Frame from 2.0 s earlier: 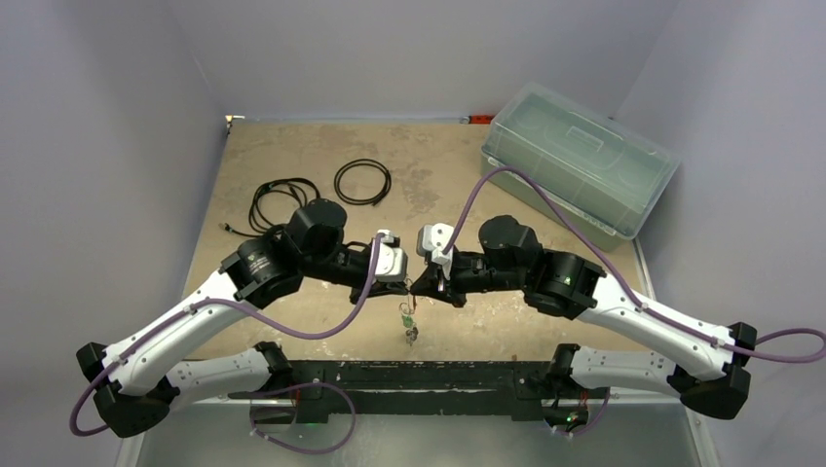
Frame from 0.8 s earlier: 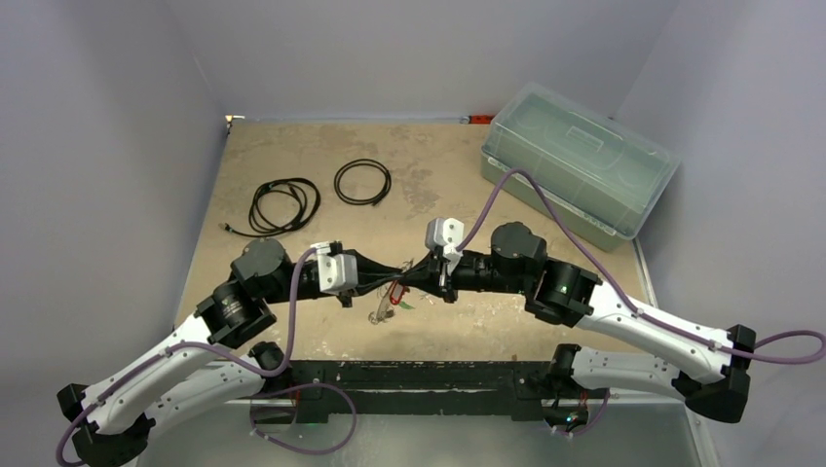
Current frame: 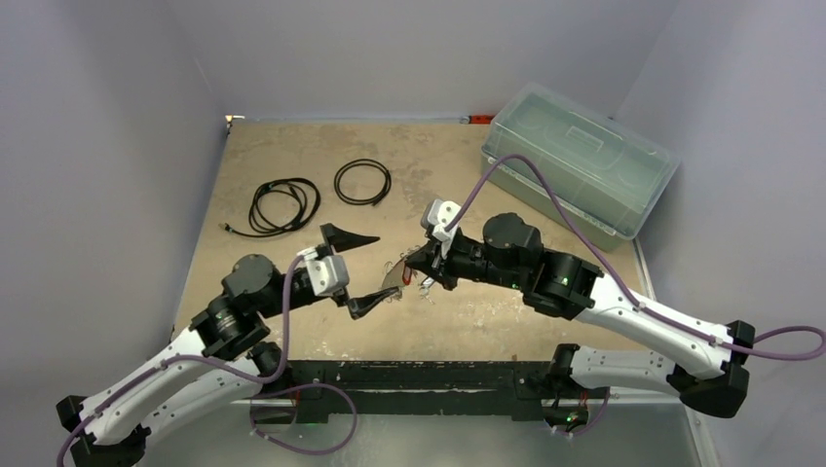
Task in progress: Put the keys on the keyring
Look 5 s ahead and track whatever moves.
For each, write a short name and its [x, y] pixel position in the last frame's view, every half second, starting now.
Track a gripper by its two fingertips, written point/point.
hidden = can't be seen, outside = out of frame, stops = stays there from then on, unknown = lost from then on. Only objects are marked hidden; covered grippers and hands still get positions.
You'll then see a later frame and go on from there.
large metal keyring with keys: [399, 275] [399, 281] [395, 289] [395, 293] [401, 284] [408, 276] [406, 280] stops
robot's left gripper: [382, 239]/[399, 286] [401, 250]/[409, 277] [398, 258]/[403, 281] [401, 275]/[402, 281] [401, 271]/[402, 274] [403, 264]/[404, 267] [408, 267]/[409, 270] [408, 270]/[408, 274] [407, 271]/[408, 274] [407, 272]/[407, 275] [389, 248]/[401, 278]
robot's right gripper: [406, 259]/[406, 259] [403, 268]/[403, 268] [402, 275]/[402, 275] [399, 281]/[399, 281] [397, 296]/[401, 273] [410, 278]/[414, 256] [395, 272]/[397, 262] [395, 275]/[396, 270] [398, 276]/[400, 268] [397, 273]/[397, 273] [396, 264]/[396, 264]

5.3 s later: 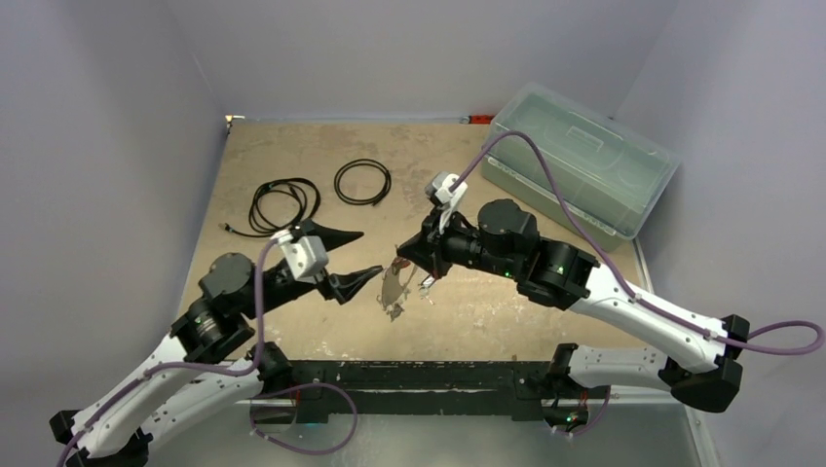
large metal keyring with keys: [398, 284] [415, 250] [418, 251] [421, 259] [423, 247] [423, 246] [423, 252] [420, 262] [416, 273] [411, 268] [409, 266]
robot's left gripper: [367, 234]/[383, 265] [398, 248]/[409, 278] [400, 229]/[419, 268] [410, 229]/[422, 254] [421, 241]/[422, 243] [420, 240]/[422, 244] [407, 252]/[419, 281] [387, 227]/[406, 274] [405, 230]/[419, 259] [409, 234]/[420, 259] [417, 249]/[419, 252]
robot's right gripper: [398, 247]/[398, 247] [411, 220]/[411, 220] [413, 222]/[413, 222] [409, 226]/[409, 226] [412, 227]/[412, 227] [413, 228]/[413, 228] [421, 221]/[421, 221] [417, 229]/[417, 229] [409, 241]/[409, 241] stops

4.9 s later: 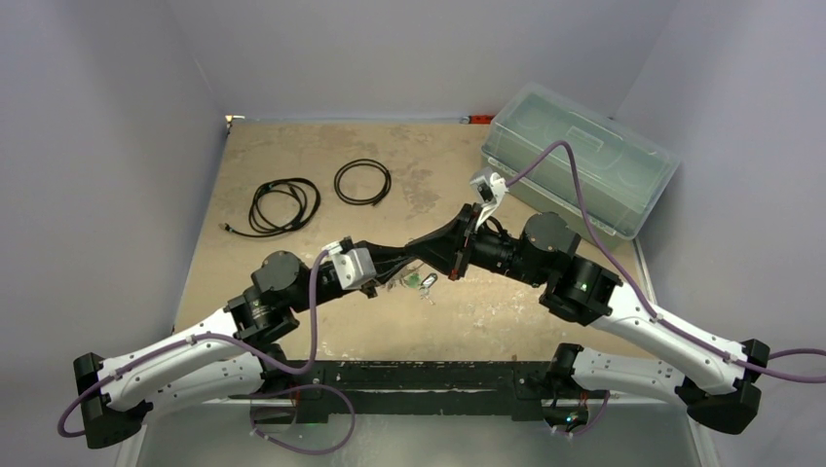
large metal keyring with keys: [409, 266] [408, 267] [408, 286] [392, 320] [384, 342] [381, 356] [382, 361] [380, 364] [377, 362] [411, 338] [412, 306]
robot's left gripper: [417, 249]/[419, 252] [419, 247]/[421, 251] [424, 263]/[425, 266] [411, 309]/[410, 313] [402, 340]/[401, 344] [411, 348]/[409, 351] [411, 351]/[409, 354] [409, 354]/[408, 357] [406, 358]/[404, 361] [411, 321]/[410, 326] [415, 292]/[415, 295]
robot's right gripper: [405, 246]/[405, 246] [411, 241]/[411, 241] [439, 207]/[441, 206] [420, 266]/[428, 239] [431, 322]/[428, 293] [417, 330]/[414, 315] [412, 341]/[409, 327] [410, 344]/[407, 333] [404, 343]/[404, 343] [411, 299]/[411, 299] [419, 274]/[419, 274]

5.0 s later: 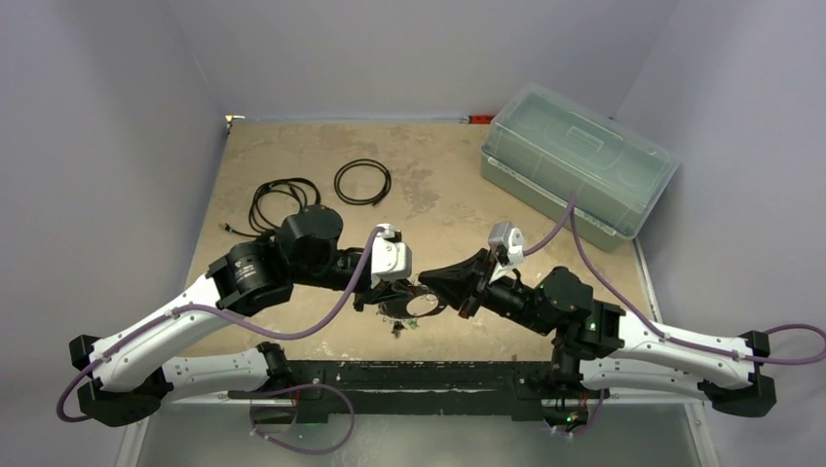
large metal keyring with keys: [412, 304] [409, 307] [407, 324] [405, 343] [404, 348] [403, 350] [397, 337] [393, 318] [393, 303] [393, 289] [397, 307]
robot's left gripper: [415, 290]/[415, 294] [412, 287]/[412, 291] [411, 319]/[411, 322] [411, 328]/[409, 331] [410, 333]/[409, 336] [409, 335]/[408, 338] [405, 339]/[403, 342] [398, 306]/[397, 309] [394, 278]/[395, 281] [395, 274]/[396, 277] [402, 296]/[402, 299]
robot's right gripper: [420, 273]/[420, 273] [428, 271]/[434, 262] [429, 297]/[435, 275] [418, 324]/[418, 305] [412, 320]/[412, 307] [407, 323]/[407, 313] [402, 323]/[402, 323] [398, 291]/[398, 291] [394, 267]/[394, 267] [407, 265]/[424, 252] [421, 280]/[440, 250]

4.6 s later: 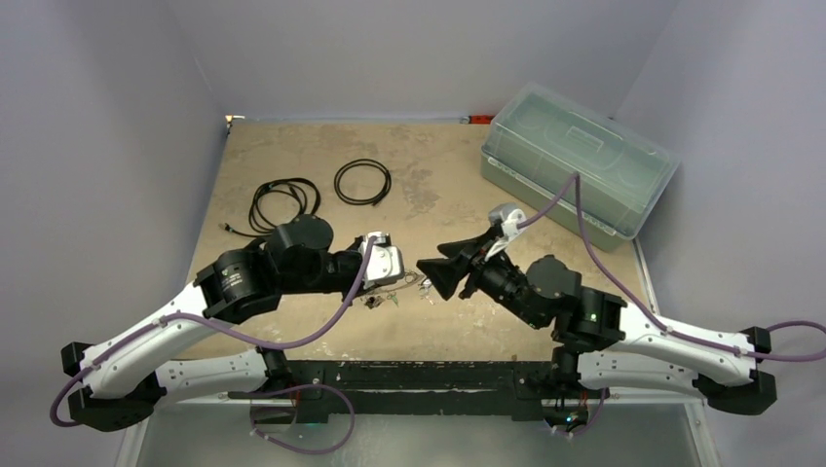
large metal keyring with keys: [392, 285] [399, 315] [406, 330] [414, 341] [417, 346] [416, 350] [415, 354] [417, 351] [424, 335] [431, 320] [428, 308]
robot's left gripper: [395, 276]/[396, 280] [405, 305]/[404, 308] [414, 318]/[413, 322] [421, 330]/[420, 333] [423, 335]/[422, 338] [422, 338]/[421, 341] [422, 340]/[421, 343] [421, 338]/[420, 341] [428, 324]/[427, 328] [430, 310]/[430, 313] [430, 293]/[428, 311]
robot's right gripper: [418, 261]/[437, 246] [415, 294]/[432, 256] [432, 315]/[440, 273] [432, 319]/[435, 289] [424, 323]/[424, 302] [421, 329]/[420, 312] [421, 329]/[420, 321] [423, 326]/[423, 326] [429, 308]/[429, 308] [431, 291]/[431, 291] [433, 286]/[433, 286]

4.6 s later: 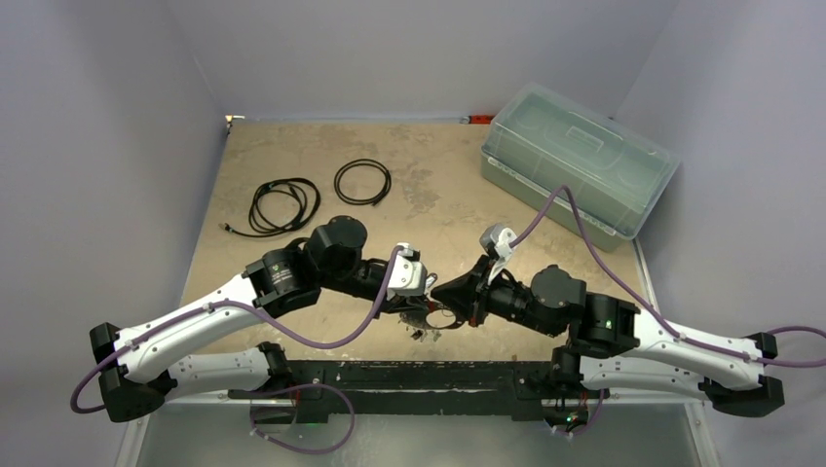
large metal keyring with keys: [432, 316] [427, 305] [422, 294] [429, 293] [438, 295] [446, 296] [444, 292] [443, 289] [442, 286] [445, 285] [420, 277]
robot's left gripper: [431, 306]/[431, 310] [426, 278]/[425, 317] [381, 243]/[403, 288] [387, 239]/[410, 275] [435, 261]/[444, 298] [437, 263]/[443, 294] [443, 278]/[443, 281] [441, 261]/[442, 263] [437, 264]/[438, 266] [433, 269]/[434, 271] [424, 249]/[426, 250]
robot's right gripper: [432, 288]/[432, 288] [433, 285]/[433, 285] [436, 269]/[436, 269] [453, 257]/[453, 257] [459, 258]/[459, 258] [445, 268]/[445, 268] [440, 268]/[440, 268] [447, 259]/[447, 259] [446, 258]/[446, 258] [450, 255]/[450, 255] [435, 268]/[455, 247]

